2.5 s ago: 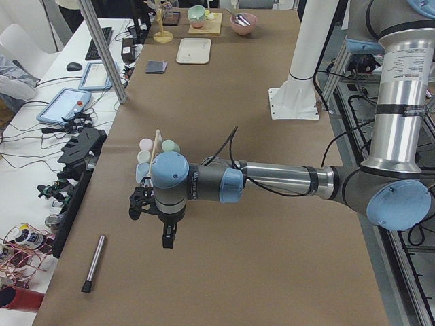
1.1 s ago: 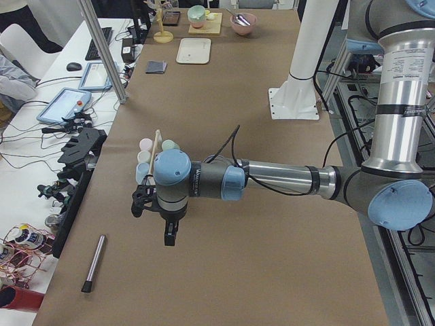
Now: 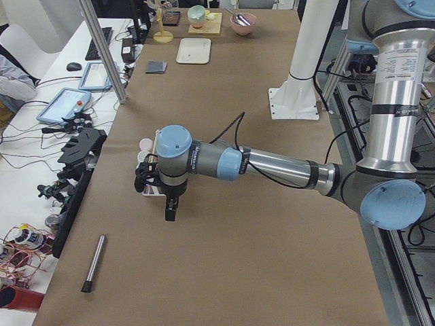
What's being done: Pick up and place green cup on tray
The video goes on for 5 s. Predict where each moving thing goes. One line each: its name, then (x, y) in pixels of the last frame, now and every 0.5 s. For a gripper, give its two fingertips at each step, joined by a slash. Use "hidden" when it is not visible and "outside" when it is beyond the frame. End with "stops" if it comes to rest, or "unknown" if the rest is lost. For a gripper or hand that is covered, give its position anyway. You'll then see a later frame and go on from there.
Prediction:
robot's left gripper: (172, 218)/(176, 194) (171, 201)/(178, 179) (179, 173)/(189, 156) (185, 149)/(198, 138) (182, 130)/(199, 127) (178, 117)/(196, 123) (178, 114)/(194, 126) (188, 113)/(199, 127) (191, 129)/(202, 143) (190, 136)/(200, 150) (185, 136)/(195, 150)
robot's right gripper: (219, 3)/outside (217, 4)/outside (213, 8)/(210, 1) (207, 17)/(204, 11) (201, 31)/(199, 25) (202, 37)/(200, 31) (200, 39)/(199, 33) (201, 41)/(199, 35) stops

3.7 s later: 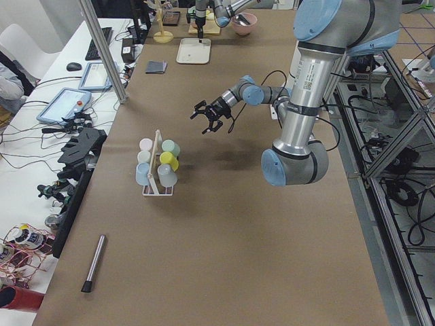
robot's left gripper: (191, 120)/(202, 133) (191, 134)/(201, 148) (188, 136)/(198, 151) (181, 136)/(191, 151) (177, 144)/(187, 158) (172, 132)/(181, 147) (166, 134)/(175, 149) (165, 138)/(174, 153) (165, 142)/(174, 158) stops
robot's right gripper: (201, 41)/(200, 36) (202, 40)/(201, 37) (202, 40)/(201, 38) (201, 39)/(201, 38) (200, 38)/(200, 37) (202, 38)/(201, 37) (201, 38)/(201, 37) (200, 38)/(200, 38) (200, 38)/(200, 38) (198, 37)/(197, 37) (192, 32)/(192, 32)

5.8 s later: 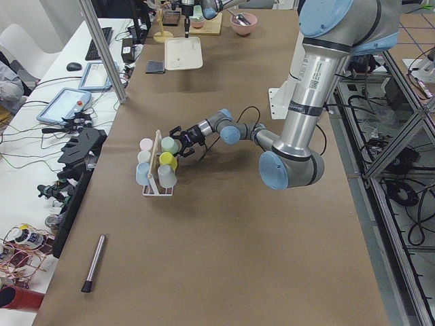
pale green cup: (170, 145) (170, 143) (169, 141) (168, 138) (167, 133) (165, 126) (167, 118) (171, 109) (177, 103) (184, 99) (191, 96)
cream rectangular tray: (183, 54) (187, 70) (192, 86) (195, 97) (199, 102) stops
robot's left gripper: (164, 143)/(172, 156) (164, 139)/(171, 152) (164, 138)/(171, 151) (164, 135)/(171, 148) (162, 132)/(169, 145) (160, 126)/(167, 140) (162, 109)/(168, 124) (166, 102)/(172, 117) (173, 96)/(182, 108) (179, 92)/(189, 99) (186, 100)/(196, 101)
robot's right gripper: (187, 37)/(187, 37) (194, 56)/(194, 56) (200, 72)/(200, 71) (204, 79)/(204, 79) (208, 84)/(208, 84) (207, 84)/(208, 82) (200, 72)/(202, 69) (199, 53)/(198, 49) (205, 27)/(200, 20) (210, 8)/(206, 0) (217, 3)/outside

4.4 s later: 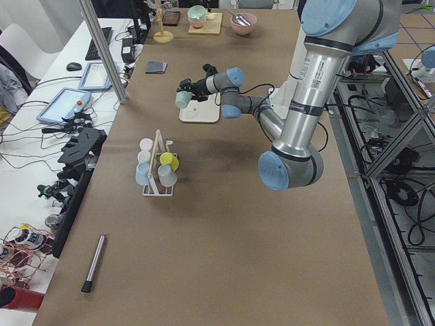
pale green cup: (184, 99) (191, 96) (198, 93) stops
robot's left gripper: (178, 91)/(188, 99) (185, 100)/(195, 102) (192, 90)/(202, 88) (195, 89)/(205, 84) (194, 92)/(203, 85) (193, 97)/(201, 89) (194, 95)/(201, 86) stops
robot's right gripper: (210, 10)/(205, 2) (216, 3)/outside (216, 3)/outside (214, 5)/outside (217, 7)/(218, 1) (216, 7)/(216, 2) stops

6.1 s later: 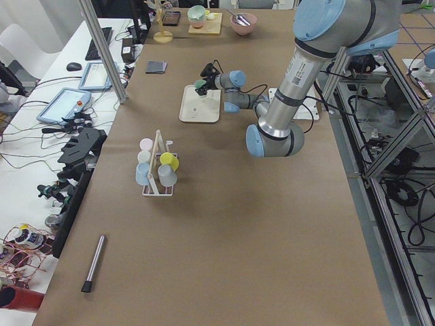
robot's left gripper: (196, 90)/(203, 81) (196, 94)/(203, 85) (196, 96)/(204, 86) (197, 90)/(205, 79) (193, 85)/(201, 73) (174, 105)/(181, 90) (161, 137)/(169, 118) (159, 174)/(169, 153) (159, 212)/(168, 189) (158, 235)/(167, 209) (158, 243)/(166, 217)

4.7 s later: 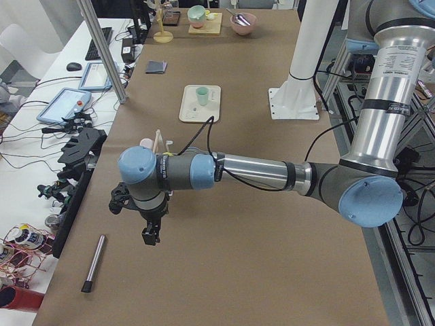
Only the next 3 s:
robot's left gripper: (157, 240)/(166, 214) (160, 245)/(168, 219) (166, 250)/(173, 223) (187, 262)/(191, 234) (198, 256)/(202, 230) (209, 252)/(213, 226) (210, 250)/(215, 224)

